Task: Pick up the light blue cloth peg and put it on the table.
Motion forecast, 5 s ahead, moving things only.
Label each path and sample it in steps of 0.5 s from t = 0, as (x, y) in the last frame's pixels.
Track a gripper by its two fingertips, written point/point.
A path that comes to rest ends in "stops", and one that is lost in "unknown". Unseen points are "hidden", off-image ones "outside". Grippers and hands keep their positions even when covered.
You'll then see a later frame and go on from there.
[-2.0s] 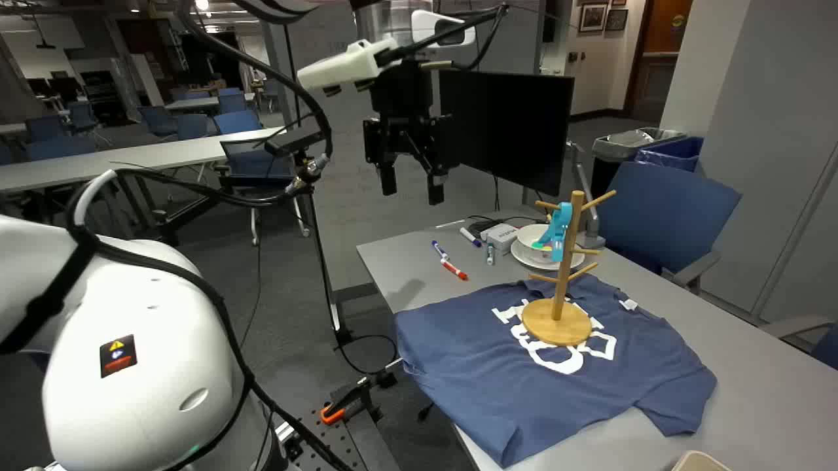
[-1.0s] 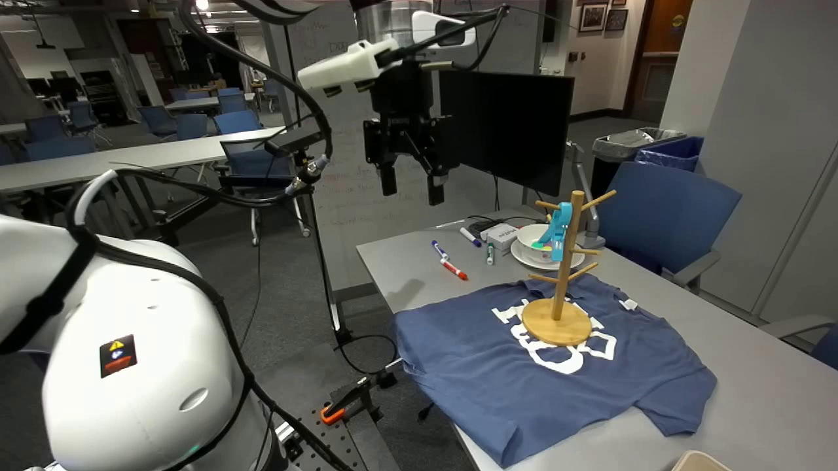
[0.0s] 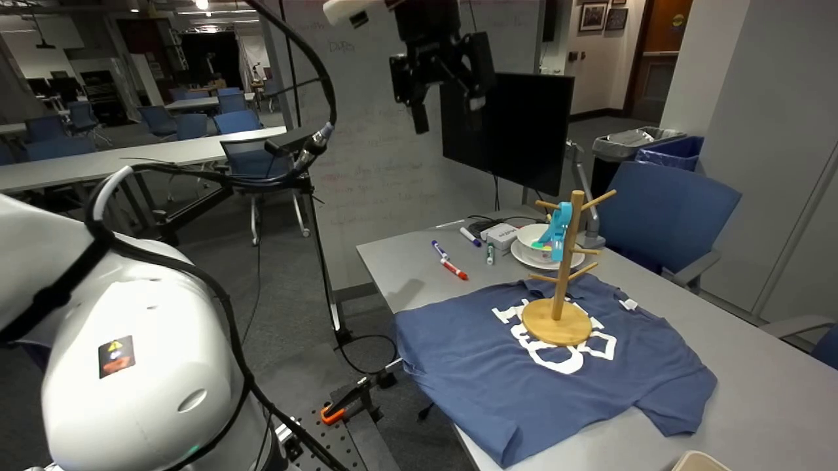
gripper: (472, 133)/(424, 135) (501, 91)/(452, 97) (492, 124)/(447, 126) (474, 177)/(440, 173) (489, 200)/(458, 193) (489, 201)/(458, 194) (485, 219)/(457, 209) (498, 254)/(475, 240) (521, 252)/(501, 237) (521, 253)/(502, 238) (526, 257)/(510, 241)

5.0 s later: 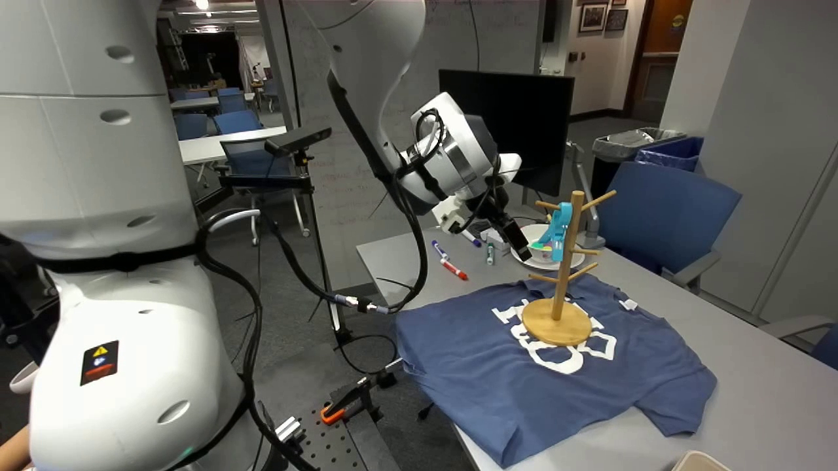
light blue cloth peg: (557, 230) (557, 230) (557, 230) (557, 230) (557, 230) (555, 228) (551, 225) (541, 220) (529, 216) (517, 211) (501, 207)
gripper: (526, 257)/(510, 241) (535, 252)/(519, 234) (553, 243)/(535, 227) (568, 244)/(550, 229) (569, 243)/(557, 234) (564, 241)/(553, 232) (561, 238)/(550, 229) (556, 232)/(544, 223) (542, 227)/(530, 217) (526, 225)/(516, 215) (509, 220)/(498, 209)

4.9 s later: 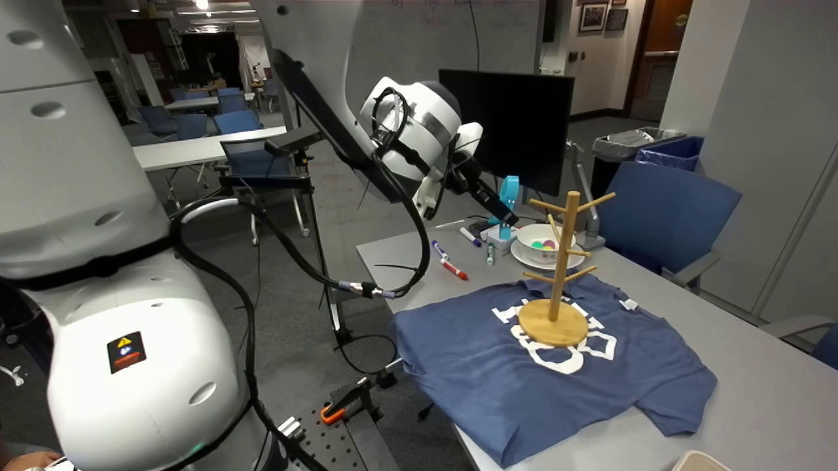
light blue cloth peg: (505, 207) (489, 208) (495, 235) (503, 264) (508, 291) (512, 317) (523, 337) (529, 354) (529, 370) (531, 378) (532, 379)
gripper: (514, 221)/(504, 211) (499, 222)/(488, 210) (495, 229)/(485, 217) (508, 277)/(499, 262) (510, 326)/(503, 309) (513, 336)/(506, 318) (523, 356)/(518, 337) (523, 371)/(522, 351) (523, 376)/(522, 356) (529, 371)/(527, 341) (537, 346)/(531, 317)

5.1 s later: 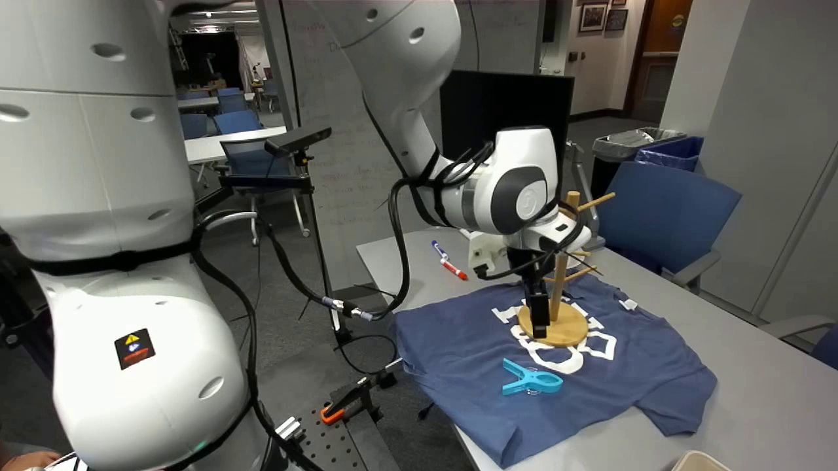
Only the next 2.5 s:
gripper: (539, 337)/(532, 308) (528, 286)/(519, 259) (507, 254)/(496, 228) stops

